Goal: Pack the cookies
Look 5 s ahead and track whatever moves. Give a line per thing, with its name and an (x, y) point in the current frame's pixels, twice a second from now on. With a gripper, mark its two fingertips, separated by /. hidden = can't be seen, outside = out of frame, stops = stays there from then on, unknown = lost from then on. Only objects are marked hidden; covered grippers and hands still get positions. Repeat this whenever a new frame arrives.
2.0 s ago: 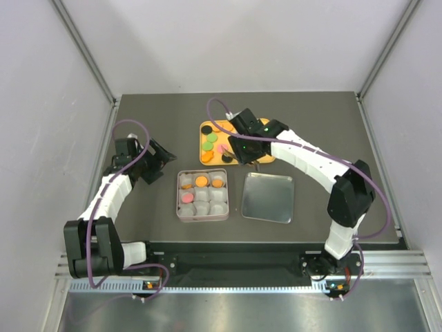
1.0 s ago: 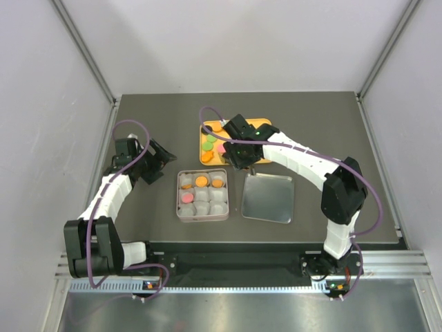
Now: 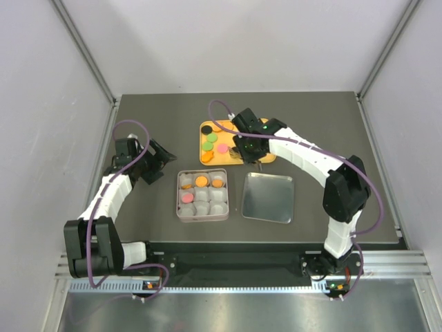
metal tongs: (244, 156) (246, 148) (223, 182) (216, 198) (216, 199) (216, 199) (217, 187) (240, 142) (234, 150) stops
black round cookie: (235, 150) (235, 139) (205, 171) (201, 192) (202, 194) stops
robot's right gripper: (246, 162)/(253, 159) (247, 155)/(254, 152) (224, 188)/(230, 182) (220, 202)/(225, 196) (222, 204)/(227, 198) (221, 205)/(228, 198) (220, 199)/(228, 191) (240, 147)/(250, 143) (234, 156)/(244, 151) (232, 157)/(242, 152) (232, 159)/(241, 155)

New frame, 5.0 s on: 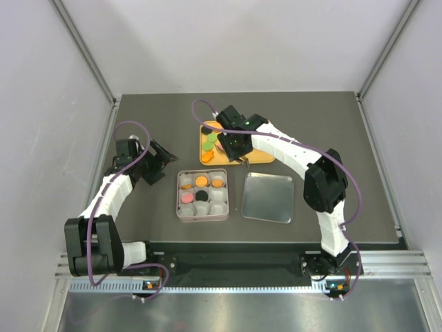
metal tongs: (231, 152) (232, 152) (233, 152) (236, 145) (235, 157) (234, 183) (234, 197) (234, 199) stops
pink round cookie: (222, 148) (223, 147) (224, 147) (228, 139) (221, 147) (217, 173) (217, 188) (217, 191) stops
robot's right gripper: (232, 159)/(241, 155) (233, 160)/(241, 155) (234, 159)/(241, 156) (238, 150)/(244, 147) (241, 150)/(247, 147) (236, 193)/(242, 188) (237, 202)/(243, 197) stops

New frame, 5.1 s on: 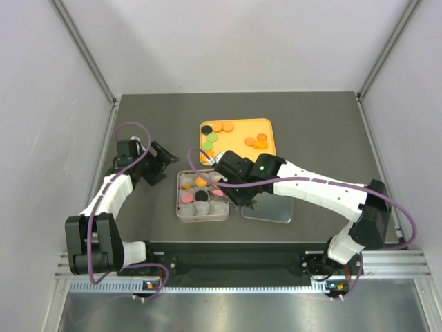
metal tongs: (233, 200) (233, 198) (231, 182) (227, 150) (219, 153) (218, 152) (218, 152) (221, 148) (226, 143) (224, 169) (215, 197)
green round cookie: (207, 146) (207, 146) (207, 146) (207, 146) (207, 146) (207, 146) (207, 145) (211, 141) (215, 135) (206, 160) (194, 190)
robot's right gripper: (235, 204)/(242, 198) (235, 204)/(243, 197) (231, 191)/(239, 184) (221, 152)/(230, 147) (219, 157)/(228, 152) (219, 158)/(228, 153) (219, 158)/(227, 153) (223, 153)/(230, 150) (228, 145)/(234, 142) (222, 178)/(228, 173) (217, 209)/(222, 203)

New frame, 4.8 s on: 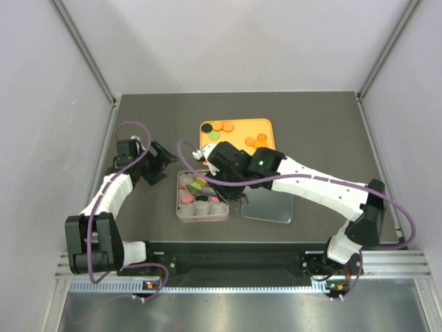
metal tongs: (217, 194) (213, 202) (208, 210) (207, 212) (212, 201) (221, 173) (227, 147) (224, 143) (224, 144) (226, 145) (234, 152)
green round cookie: (195, 186) (192, 196) (188, 206) (187, 208) stops
green round cookie: (214, 136) (214, 136) (214, 136) (214, 136) (214, 136) hidden (214, 136) (214, 135) (213, 134) (215, 133) (224, 143)
robot's right gripper: (221, 198)/(226, 193) (215, 215)/(220, 209) (213, 217)/(218, 211) (212, 218)/(218, 211) (212, 218)/(219, 209) (227, 168)/(236, 162) (228, 150)/(237, 146) (224, 147)/(233, 143) (224, 151)/(233, 147) (225, 150)/(231, 147) (237, 160)/(245, 156)

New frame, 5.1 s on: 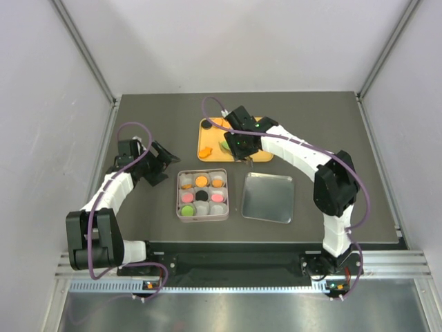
metal tongs: (236, 153) (235, 153) (235, 153) (235, 153) (235, 153) (235, 152) (238, 147) (238, 145) (230, 171) (223, 198) (224, 208)
green round cookie: (226, 145) (225, 145) (225, 145) (225, 145) (225, 145) (227, 145) (231, 141) (229, 136) (212, 160) (203, 191) (204, 203)
robot's right gripper: (236, 158)/(245, 155) (236, 158)/(244, 155) (236, 159)/(244, 155) (236, 159)/(244, 156) (236, 159)/(245, 156) (237, 159)/(244, 156) (240, 152)/(246, 149) (241, 147)/(247, 145) (232, 181)/(238, 177) (225, 210)/(231, 204) (226, 215)/(232, 209)

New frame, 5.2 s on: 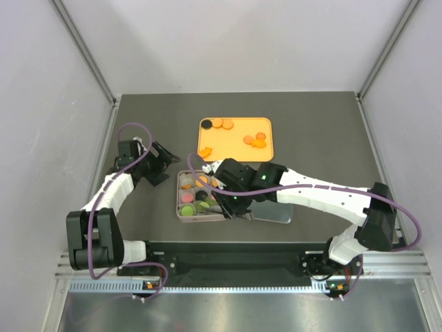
metal tongs: (224, 210) (224, 210) (231, 183) (241, 138) (238, 133) (236, 133) (236, 136) (243, 140) stops
orange round cookie: (227, 124) (227, 124) (227, 124) (227, 124) (227, 124) (227, 124) (228, 124) (235, 130) stops
robot's right gripper: (226, 215)/(232, 209) (225, 216)/(233, 208) (229, 179)/(238, 173) (242, 140)/(251, 137) (237, 136)/(247, 133) (236, 139)/(245, 135) (237, 141)/(244, 138) (244, 146)/(252, 143) stops

